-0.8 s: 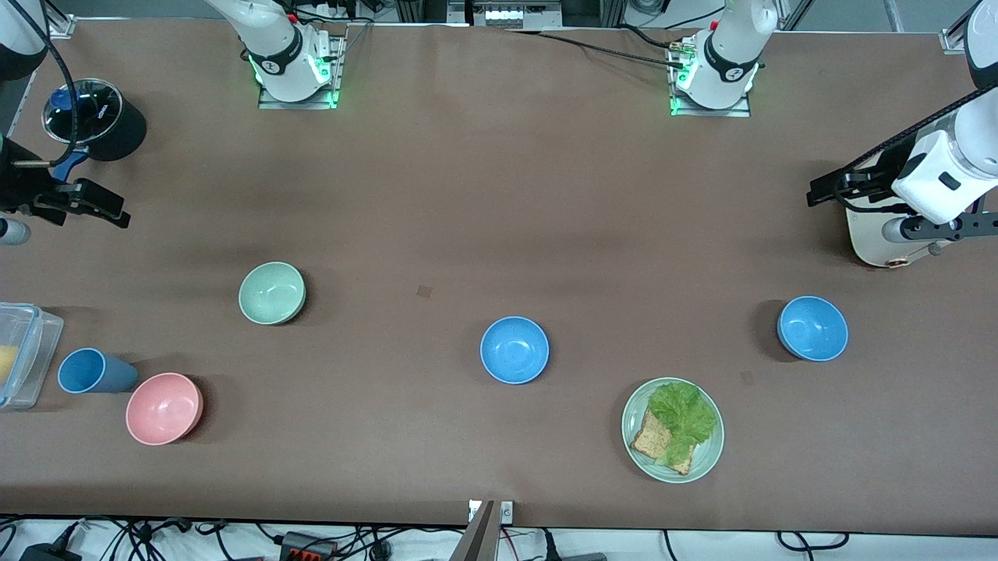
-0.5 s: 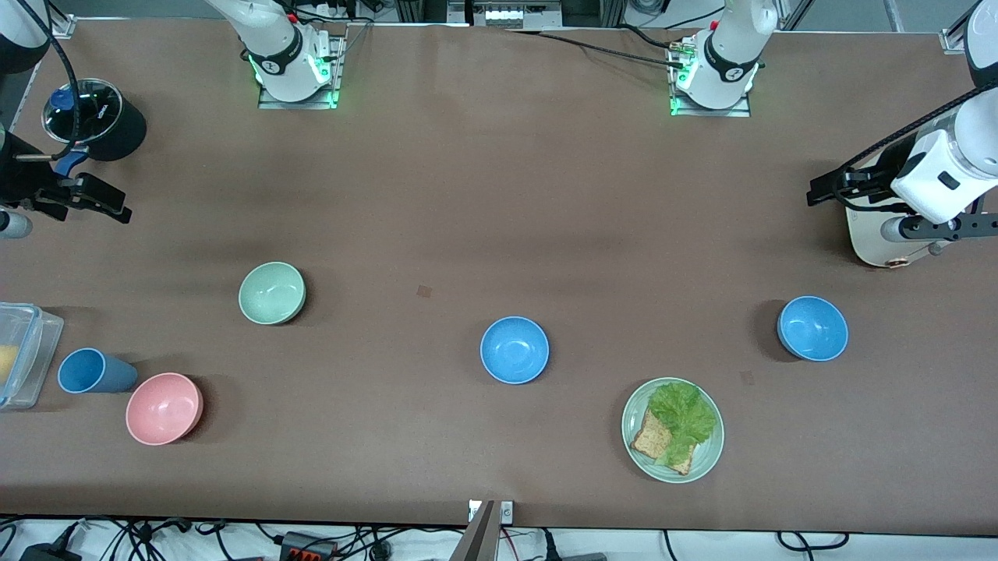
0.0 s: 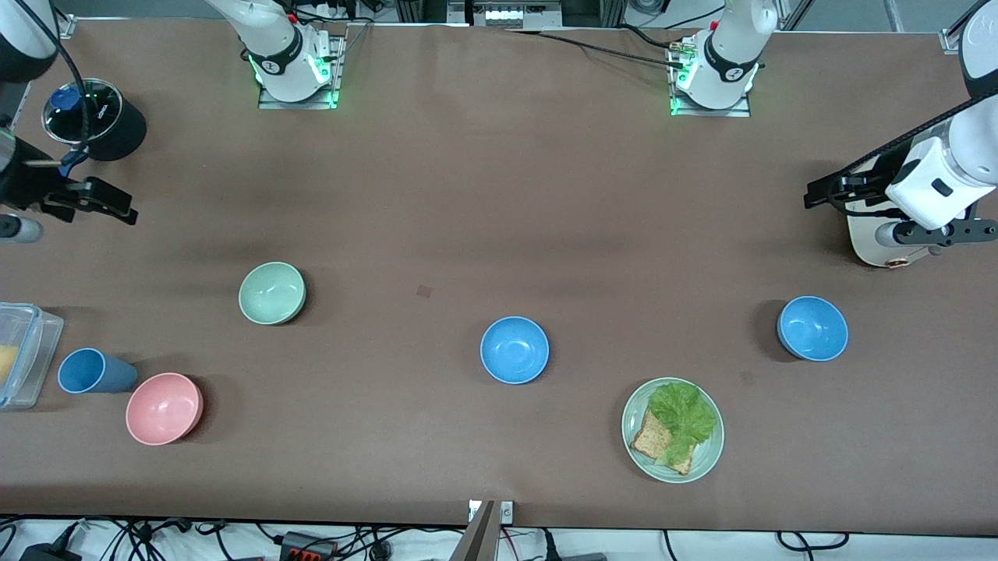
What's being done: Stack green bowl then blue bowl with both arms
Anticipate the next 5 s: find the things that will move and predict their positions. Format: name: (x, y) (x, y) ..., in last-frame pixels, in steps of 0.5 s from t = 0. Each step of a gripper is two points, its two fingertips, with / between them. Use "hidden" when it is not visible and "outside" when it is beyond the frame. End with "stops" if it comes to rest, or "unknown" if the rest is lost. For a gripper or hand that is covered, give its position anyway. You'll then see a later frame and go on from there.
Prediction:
green bowl: (271, 293) (271, 293) (271, 293) (271, 293) (305, 287) (343, 280) (444, 247) (517, 213) stops
blue bowl: (812, 329) (812, 329) (812, 329) (812, 329) (812, 329) (812, 329) (807, 312) (797, 290) (761, 261) (664, 242) (589, 227)
robot's left gripper: (808, 202)/(863, 201) (803, 212)/(856, 209) (815, 286)/(862, 289) (829, 313)/(875, 318) (829, 317)/(871, 323) (822, 317)/(850, 321) (832, 319)/(835, 319) (823, 297)/(826, 297) (788, 267)/(790, 268) (691, 239)/(693, 239) (602, 226)/(604, 226)
robot's right gripper: (74, 217)/(131, 219) (142, 261)/(190, 263) (195, 283)/(236, 286) (229, 288)/(260, 290) (250, 287)/(253, 287) (303, 284)/(306, 283) (415, 252)/(417, 252) (486, 216)/(488, 216) (481, 217)/(494, 217) (405, 253)/(451, 255) (306, 293)/(353, 300)

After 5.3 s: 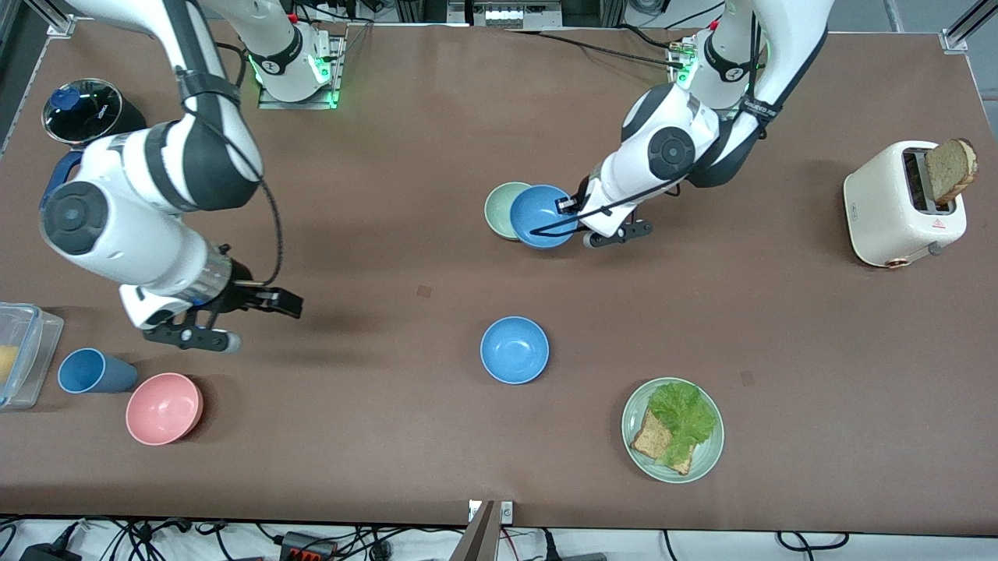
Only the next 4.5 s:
blue bowl: (543, 217) (522, 204) stops
robot's left gripper: (569, 210)/(571, 210) (549, 198)/(551, 197) (541, 190)/(544, 190) (551, 198)/(563, 195) (639, 228)/(655, 228) (727, 257)/(765, 264) (797, 236)/(851, 245) (828, 229)/(888, 227) (813, 211)/(873, 206) (804, 207)/(863, 202)
robot's right gripper: (249, 305)/(296, 313) (149, 306)/(199, 313) (60, 257)/(118, 261) (54, 246)/(113, 249) (53, 242)/(113, 245) (64, 220)/(123, 223) stops

